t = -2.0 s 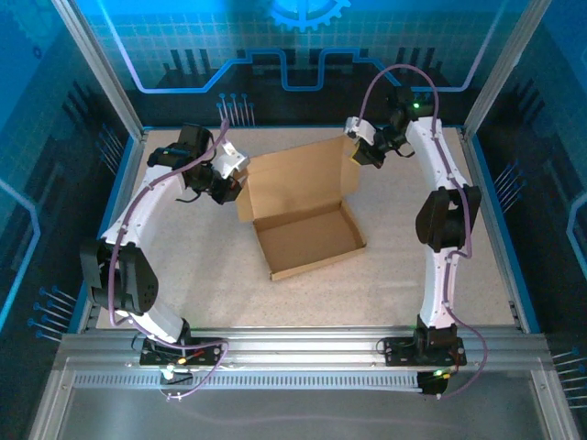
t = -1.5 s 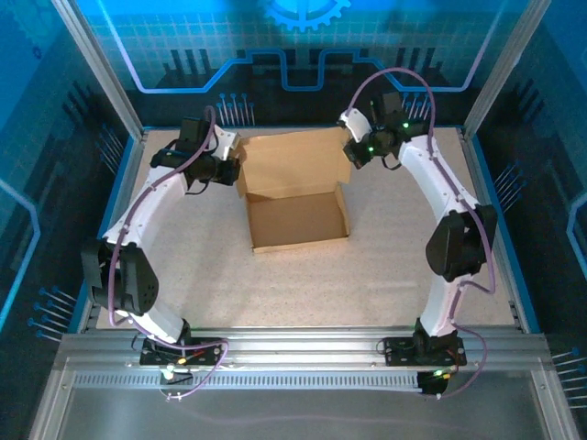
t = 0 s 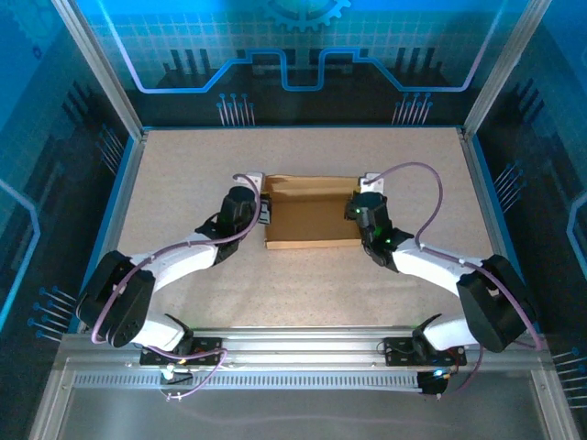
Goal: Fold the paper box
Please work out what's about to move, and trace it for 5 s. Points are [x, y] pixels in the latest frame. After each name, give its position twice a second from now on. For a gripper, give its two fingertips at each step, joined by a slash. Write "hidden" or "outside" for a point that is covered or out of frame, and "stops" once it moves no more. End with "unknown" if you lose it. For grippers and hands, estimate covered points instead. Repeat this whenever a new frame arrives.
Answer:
brown cardboard box: [313, 212] [318, 217] [332, 222] [337, 227] [338, 221] [338, 217] [339, 218] [338, 222] [336, 222] stops
robot's left gripper: [266, 194]/[266, 194] [270, 207]/[270, 207] [282, 215]/[282, 215] [284, 213]/[285, 213] [280, 215]/[294, 223] [278, 232]/[302, 253] [282, 212]/[299, 213] [284, 226]/[294, 224] [288, 224]/[293, 222] [280, 223]/[290, 220] [284, 222]/[288, 221]
robot's right gripper: [359, 191]/[360, 191] [358, 204]/[364, 203] [363, 202]/[394, 198] [369, 190]/[399, 190] [363, 213]/[389, 218] [362, 215]/[387, 221] [362, 208]/[385, 211] [369, 204]/[393, 209] [373, 213]/[383, 217] [369, 207]/[387, 213] [368, 211]/[387, 218]

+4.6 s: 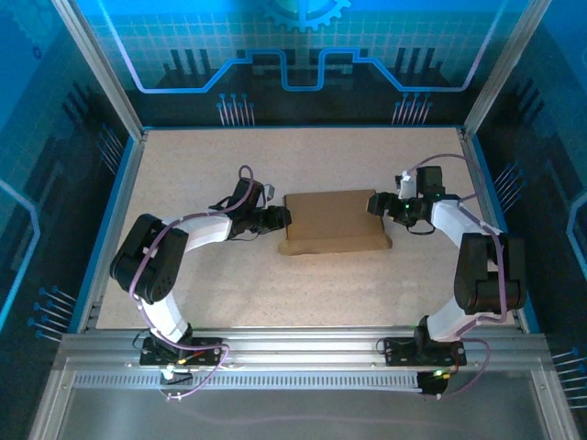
brown cardboard box: [334, 223] [332, 224] [330, 224] [330, 221] [331, 216] [330, 204] [328, 200] [327, 198] [326, 196] [325, 203] [323, 204]
robot's left gripper: [280, 223]/[290, 220] [284, 221]/[287, 220] [282, 218]/[283, 217] [281, 216]/[281, 216] [271, 221]/[282, 216] [261, 214]/[273, 197] [271, 209]/[272, 189] [277, 206]/[276, 190] [280, 200]/[280, 191] [280, 205]/[281, 196] [277, 205]/[280, 194]
robot's right gripper: [369, 207]/[388, 214] [368, 211]/[386, 219] [366, 214]/[388, 224] [362, 211]/[373, 222] [364, 208]/[370, 217] [367, 197]/[372, 206] [367, 192]/[371, 202] [366, 190]/[369, 200] [365, 188]/[368, 199] [365, 187]/[377, 204] [345, 203]/[374, 187]

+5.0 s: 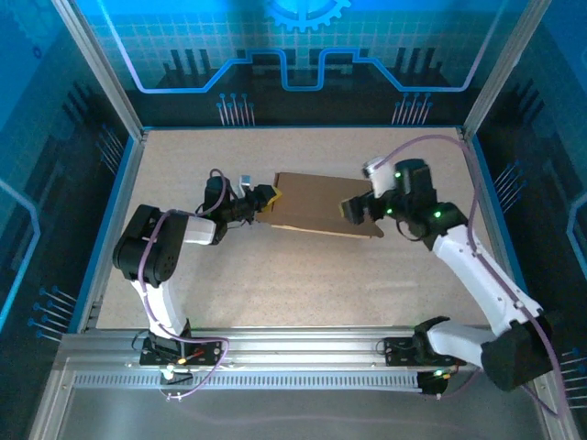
brown cardboard box: [323, 204] [320, 202] [321, 200] [321, 196] [323, 196] [334, 195] [344, 199] [346, 207] [348, 217] [349, 221] [349, 223]
robot's left gripper: [277, 205]/[280, 194] [275, 201]/[279, 190] [275, 202]/[278, 190] [275, 201]/[278, 188] [275, 202]/[278, 185] [255, 193]/[268, 173] [244, 172]/[268, 181] [278, 194]/[287, 225] [297, 198]/[297, 227] [301, 204]/[300, 226] [306, 205]/[304, 229]
robot's right gripper: [347, 202]/[375, 187] [338, 242]/[345, 207] [331, 234]/[331, 202] [331, 221]/[330, 201] [333, 219]/[332, 202] [346, 216]/[347, 199] [359, 214]/[362, 198] [363, 223]/[366, 205] [362, 230]/[364, 213] [363, 234]/[365, 217] [362, 235]/[363, 218]

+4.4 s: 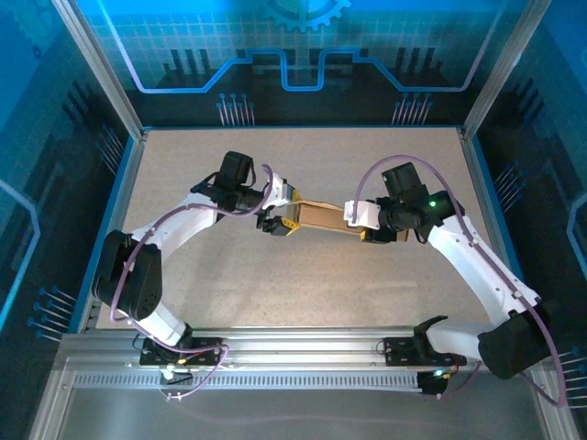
brown cardboard box: [349, 221] [349, 222] [349, 224] [341, 221] [334, 219] stops
robot's left gripper: [301, 203]/[299, 226] [306, 205]/[304, 229] [306, 209]/[303, 228] [303, 212]/[302, 229] [291, 212]/[291, 227] [289, 205]/[288, 219] [287, 209]/[287, 223] stops
robot's right gripper: [363, 233]/[364, 216] [362, 235]/[363, 218] [362, 236]/[363, 217] [360, 227]/[372, 193] [386, 191]/[409, 176] [389, 203]/[405, 188] [392, 200]/[400, 192] [392, 196]/[393, 195] [392, 197]/[393, 197] [390, 191]/[390, 191] [388, 196]/[388, 196]

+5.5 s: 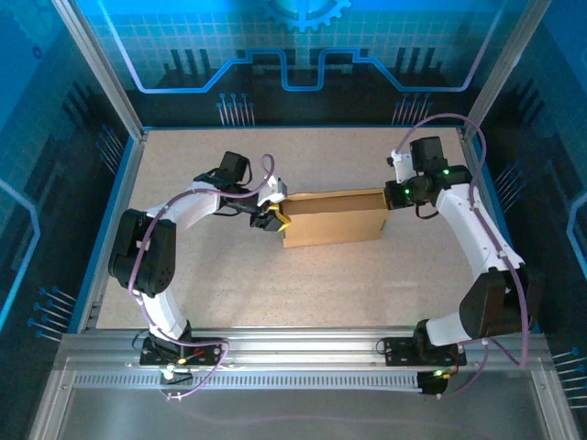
robot's left gripper: [289, 209]/[290, 223] [290, 206]/[291, 221] [290, 197]/[293, 223] [277, 182]/[295, 205] [261, 194]/[280, 203] [263, 201]/[274, 206] [266, 201]/[273, 204] [272, 201]/[272, 201] [278, 200]/[278, 200] [282, 202]/[283, 202] [283, 207]/[283, 207]

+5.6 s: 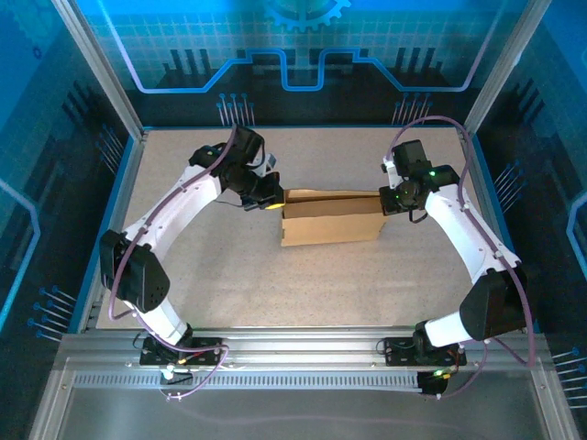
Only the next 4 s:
robot's left gripper: [282, 204]/[282, 204] [283, 203]/[283, 203] [282, 209]/[283, 209] [286, 208]/[286, 208] [285, 209]/[285, 209] [285, 211]/[285, 210] [283, 212]/[284, 212] [278, 220]/[286, 218] [269, 223]/[292, 216]

